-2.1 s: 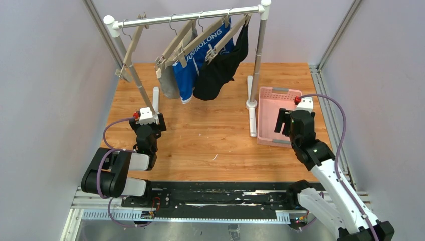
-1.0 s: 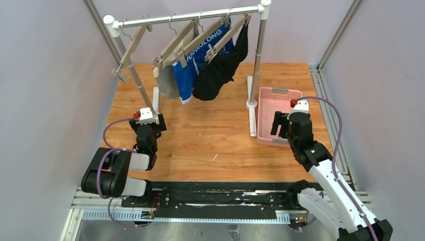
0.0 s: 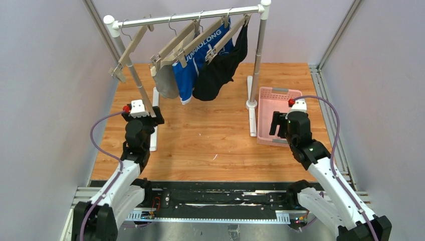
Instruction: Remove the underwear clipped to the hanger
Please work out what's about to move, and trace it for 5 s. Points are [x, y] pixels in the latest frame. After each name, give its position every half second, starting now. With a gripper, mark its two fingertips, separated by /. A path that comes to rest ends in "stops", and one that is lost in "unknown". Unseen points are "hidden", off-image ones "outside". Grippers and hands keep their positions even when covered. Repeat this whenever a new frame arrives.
robot's left gripper: [138, 110]/[158, 107] [158, 113]/[177, 115] [176, 96]/[196, 106] [165, 57]/[190, 70] [139, 26]/[168, 33] [146, 37]/[171, 44] [150, 41]/[174, 48] [153, 37]/[171, 42] [157, 40]/[170, 44] [163, 44]/[168, 45] [168, 46]/[168, 47]
robot's right gripper: [273, 123]/[291, 124] [272, 123]/[289, 124] [273, 123]/[288, 124] [273, 123]/[289, 124] [272, 123]/[287, 124] [271, 124]/[286, 124] [270, 123]/[285, 124] stops

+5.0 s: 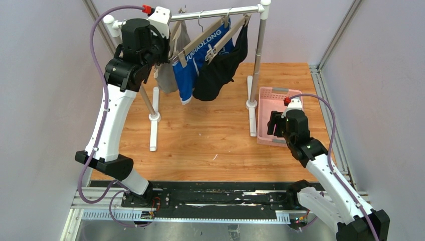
grey underwear with cream waistband: [171, 64] [169, 59] [168, 79] [168, 110] [176, 134] [192, 147] [204, 142] [209, 140] [210, 142] [206, 143] [189, 153]
beige clip hanger: [173, 35] [170, 32] [167, 58] [166, 95] [173, 124] [190, 137] [202, 129] [207, 127] [207, 127] [209, 125] [211, 122]
blue lettered underwear: [199, 60] [199, 60] [199, 60] [199, 60] [200, 61] [203, 65] [207, 68] [210, 69] [209, 69] [207, 67] [206, 63]
black underwear: [221, 69] [221, 69] [221, 69] [221, 69] [222, 68] [223, 67] [227, 64] [229, 62] [227, 62] [225, 66] [223, 67]
robot's left gripper: [167, 47]/[168, 47] [166, 44]/[167, 45] [163, 53]/[163, 53] [158, 88]/[159, 88] [172, 127]/[172, 127] [188, 147]/[188, 147] [199, 131]/[199, 131] [200, 133]/[200, 133] [200, 133]/[200, 133] [202, 130]/[202, 130] [202, 129]/[203, 129]
robot's right gripper: [269, 123]/[283, 123] [269, 123]/[283, 123] [269, 123]/[282, 123] [267, 124]/[280, 124] [262, 124]/[274, 124] [248, 111]/[260, 107] [234, 112]/[238, 100] [237, 119]/[238, 104] [236, 119]/[237, 106] stops

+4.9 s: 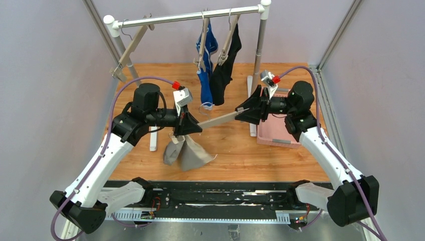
grey underwear with cream waistband: [187, 154] [198, 148] [193, 137] [202, 133] [212, 130] [215, 133] [217, 134] [218, 133] [220, 133] [220, 132] [224, 132]
beige clip hanger: [210, 123] [214, 116] [220, 97] [224, 93] [228, 88] [231, 87] [232, 88] [235, 87] [235, 87] [236, 90] [239, 92]
robot's left gripper: [202, 129]/[202, 129] [203, 123]/[203, 123] [211, 107]/[211, 108] [217, 105]/[218, 105] [220, 100]/[221, 100] [222, 101]/[222, 102] [224, 102]/[224, 102] [224, 100]/[224, 100] [224, 100]/[225, 100] [221, 98]/[224, 106] [209, 92]/[216, 106]
robot's right gripper: [235, 117]/[235, 110] [239, 115]/[244, 101] [240, 110]/[246, 100] [238, 96]/[240, 87] [234, 96]/[235, 86] [231, 94]/[232, 84] [230, 89]/[230, 84] [229, 87]/[229, 85] [229, 87]/[229, 85] [229, 90]/[229, 88] [233, 92]/[233, 90]

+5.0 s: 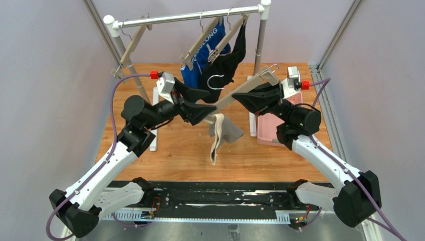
grey underwear with cream waistband: [224, 132] [224, 136] [222, 152] [222, 152] [222, 152] [222, 152] [222, 152] [222, 152] [222, 153] [223, 151] [246, 128]
beige clip hanger: [239, 92] [239, 92] [239, 92] [238, 91] [238, 91] [236, 91] [227, 94] [182, 106] [159, 100] [161, 87] [159, 66]
robot's left gripper: [209, 92]/[216, 105] [212, 106]/[215, 119] [215, 114]/[216, 116] [214, 105]/[216, 114] [220, 107]/[220, 109] [222, 109]/[222, 110] [206, 116]/[206, 116] [159, 127]/[159, 127] [152, 123]/[152, 123] [160, 103]/[160, 103] [161, 79]/[161, 79]
robot's right gripper: [233, 92]/[233, 90] [233, 92]/[234, 90] [233, 92]/[234, 89] [233, 91]/[233, 89] [231, 93]/[231, 90] [231, 97]/[231, 86] [225, 111]/[228, 93] [220, 138]/[231, 123] [221, 155]/[231, 140] [222, 159]/[227, 151] [234, 138]/[234, 138]

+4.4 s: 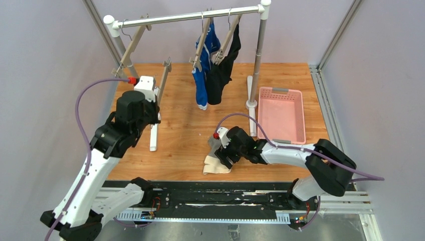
grey underwear with cream waistband: [220, 154] [243, 131] [265, 108] [276, 101] [274, 110] [272, 118] stops
beige clip hanger: [161, 90] [160, 69] [158, 48] [156, 39] [153, 43] [150, 46] stops
robot's left gripper: [157, 107]/[158, 107] [162, 83]/[163, 83] [158, 70]/[159, 70] [151, 54]/[152, 54] [154, 52]/[155, 52] [140, 60]/[146, 60] [135, 60]/[139, 61] [172, 35]/[176, 37] [189, 33]/[193, 35] [194, 40]/[197, 42] [194, 43]/[197, 45]
robot's right gripper: [221, 162]/[230, 150] [230, 147]/[231, 146] [260, 110]/[261, 110] [287, 98]/[288, 98] [278, 104]/[279, 104] [269, 105]/[285, 103] [271, 99]/[287, 98] [268, 100]/[285, 98] [266, 103]/[282, 100] [264, 105]/[281, 102] [263, 106]/[280, 103]

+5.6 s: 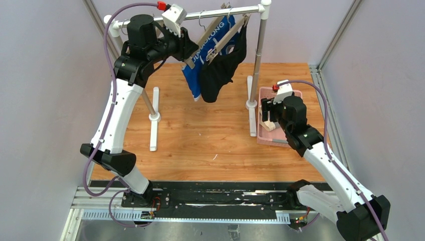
blue lettered underwear: [207, 56] [207, 54] [207, 51] [198, 72] [189, 100] [183, 125] [188, 139] [194, 152] [198, 154] [198, 153] [187, 160]
beige clip hanger: [205, 35] [206, 35] [205, 33] [197, 52] [190, 77] [186, 101] [191, 120] [196, 139] stops
black underwear: [222, 68] [224, 67] [224, 66] [223, 66] [222, 68] [221, 68] [223, 68] [224, 68] [227, 65] [228, 61] [228, 61]
robot's left gripper: [195, 44]/[198, 46] [198, 46]/[198, 46] [195, 43]/[195, 43] [186, 44]/[187, 44] [180, 73]/[180, 73] [174, 119]/[175, 119] [177, 144]/[177, 144] [183, 145]/[183, 146] [184, 144]/[184, 144] stops
robot's right gripper: [262, 107]/[279, 103] [262, 107]/[279, 103] [262, 108]/[279, 103] [262, 107]/[279, 103] [261, 108]/[278, 103] [255, 109]/[273, 103] [235, 110]/[248, 97] [234, 129]/[234, 108] [232, 130]/[229, 114] [231, 126]/[228, 114] [229, 124]/[229, 122]

